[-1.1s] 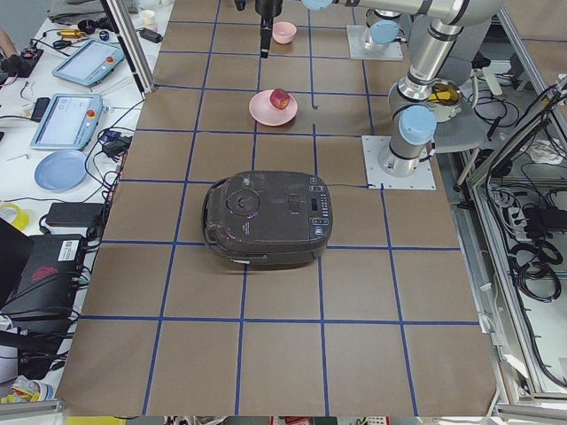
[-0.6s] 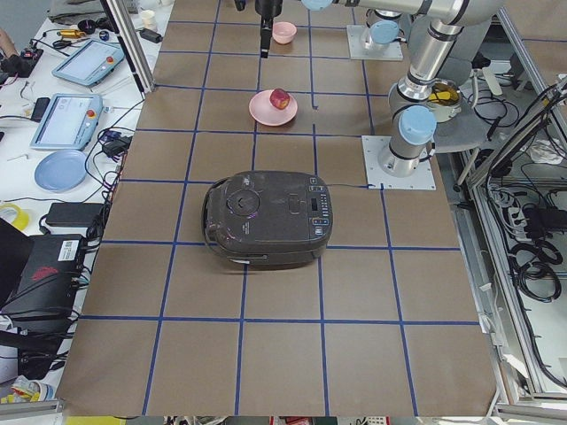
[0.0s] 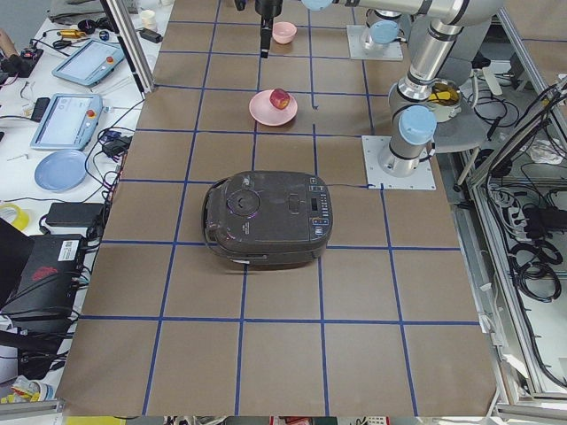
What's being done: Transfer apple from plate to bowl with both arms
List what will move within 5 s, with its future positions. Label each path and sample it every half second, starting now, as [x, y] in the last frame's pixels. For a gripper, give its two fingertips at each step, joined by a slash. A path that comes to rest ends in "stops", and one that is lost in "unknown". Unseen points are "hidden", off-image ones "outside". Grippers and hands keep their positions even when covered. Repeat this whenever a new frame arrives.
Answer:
black robot gripper: [264, 58]/[265, 50] [263, 58]/[264, 50] [262, 59]/[264, 51] [262, 62]/[263, 53] [262, 66]/[263, 57] [268, 73]/[266, 64] [278, 83]/[270, 74] [288, 93]/[274, 83] [287, 96]/[274, 86] [283, 96]/[271, 87] [279, 96]/[268, 87]

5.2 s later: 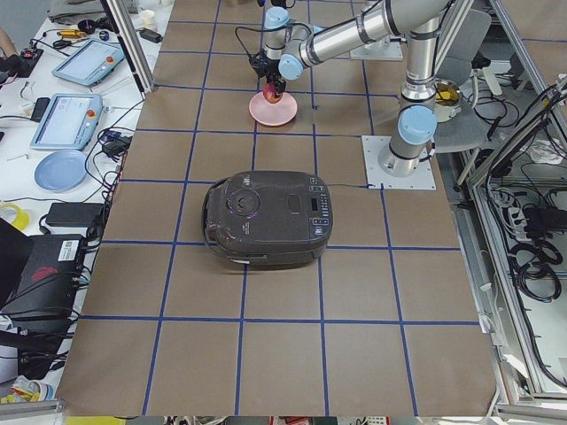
red apple: [272, 93] [266, 84] [261, 75] [261, 66] [268, 58] [274, 51] [278, 56] [280, 61] stops
black robot gripper: [277, 96]/[268, 88] [269, 87]/[264, 78] [260, 78]/[260, 69] [260, 70]/[261, 61] [269, 62]/[267, 54] [277, 54]/[272, 46] [282, 59]/[274, 52] [286, 62]/[275, 57] [288, 64]/[274, 57] [286, 55]/[276, 47] [283, 39]/[279, 33]

